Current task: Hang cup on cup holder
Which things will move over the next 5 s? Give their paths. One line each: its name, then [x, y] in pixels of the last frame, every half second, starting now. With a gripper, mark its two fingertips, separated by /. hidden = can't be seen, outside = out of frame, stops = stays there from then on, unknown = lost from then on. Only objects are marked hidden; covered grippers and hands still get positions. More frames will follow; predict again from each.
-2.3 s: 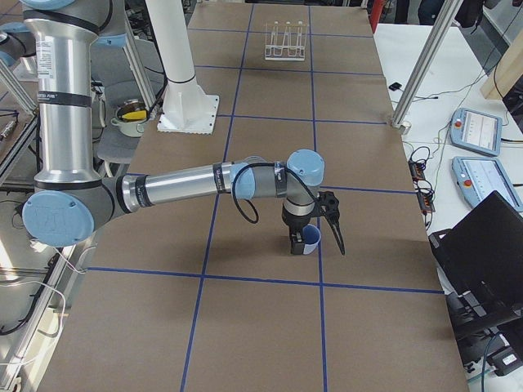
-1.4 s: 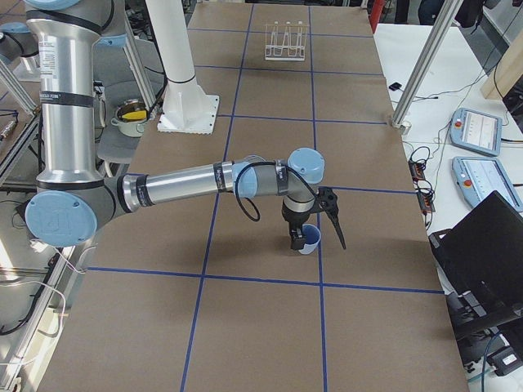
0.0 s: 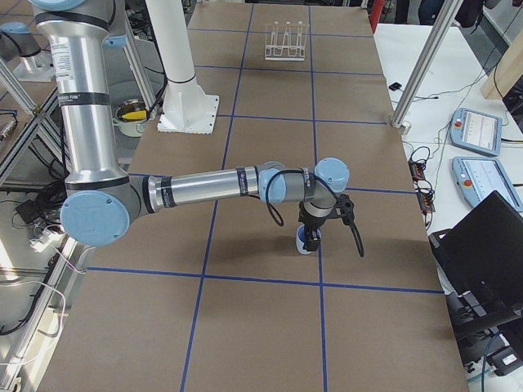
light blue cup: [308, 239] [308, 239] [308, 239] [311, 226] [315, 210] [316, 183] [308, 135] [301, 91] [295, 78] [288, 64] [281, 53]
robot's left gripper: outside outside outside outside outside outside [301, 6]/[301, 8] [301, 23]/[303, 20] [296, 34]/[299, 29] [290, 43]/[294, 38] [280, 54]/[285, 43]
robot's right gripper: [300, 222]/[305, 248] [307, 227]/[311, 252] [305, 232]/[309, 255] [304, 244]/[305, 254] [315, 236]/[316, 238] [316, 186]/[316, 187] [308, 138]/[307, 139] [298, 102]/[298, 103] [287, 87]/[287, 89] [284, 73]/[284, 74] [277, 61]/[277, 62]

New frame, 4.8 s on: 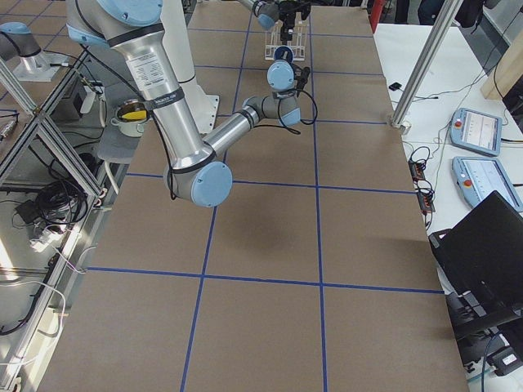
light blue cup: [284, 56] [277, 49] [272, 43] [270, 42] [267, 40] [266, 38] [268, 39] [270, 40] [282, 37] [304, 36] [327, 35]
robot's left gripper: [284, 50]/[289, 42] [273, 54]/[280, 39] [269, 46]/[278, 27] [268, 45]/[277, 25] [263, 46]/[273, 26] [262, 45]/[271, 26] [262, 42]/[270, 28] [263, 43]/[271, 29] [276, 39]/[282, 24] [301, 40]/[305, 27] [322, 35]/[325, 28]
robot's right gripper: [280, 65]/[280, 66] [273, 54]/[273, 55] [269, 52]/[268, 53] [267, 49]/[266, 50] [264, 46]/[264, 47] [261, 46]/[261, 47] [262, 43]/[258, 52] [265, 43]/[257, 63] [274, 56]/[269, 77] [289, 104]/[291, 126] [302, 136]/[306, 158]

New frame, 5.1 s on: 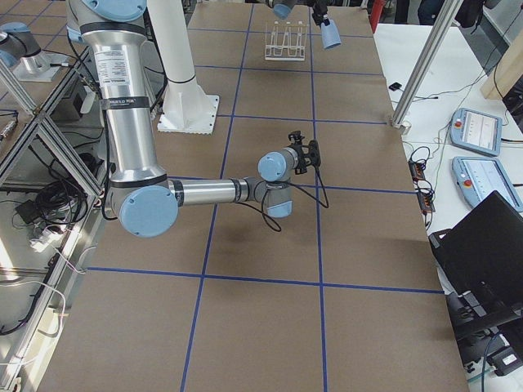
light blue cup: [330, 34] [332, 16] [318, 14] [307, 14] [306, 18] [304, 21] [303, 25] [302, 30] [301, 35] [300, 41] [299, 44]
robot's left gripper: [324, 32]/[327, 27] [329, 11]/[330, 11] [309, 1]/[308, 6] [306, 5]/[305, 10] [305, 10]/[304, 15] [304, 13]/[303, 18] [304, 15]/[303, 21] [302, 20]/[302, 25] [301, 24]/[301, 30] [302, 29]/[302, 34] [300, 28]/[300, 34]
robot's right gripper: [303, 139]/[307, 161] [310, 167]/[317, 190] [316, 201]/[326, 224] [318, 219]/[328, 243] [325, 212]/[340, 233] [324, 208]/[339, 229] stops

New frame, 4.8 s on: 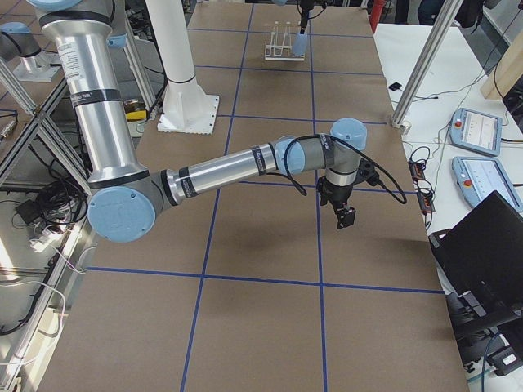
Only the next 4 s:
robot's left gripper: [301, 28]/[301, 35] [298, 23]/[297, 29] [300, 2]/[297, 8] outside/[297, 2] outside stops
robot's right gripper: [324, 206]/[340, 227] [323, 206]/[339, 227] [323, 204]/[339, 225] [322, 203]/[337, 225] [319, 209]/[332, 233] [304, 219]/[315, 244] [300, 218]/[311, 243] [286, 229]/[296, 256] [285, 230]/[294, 257]

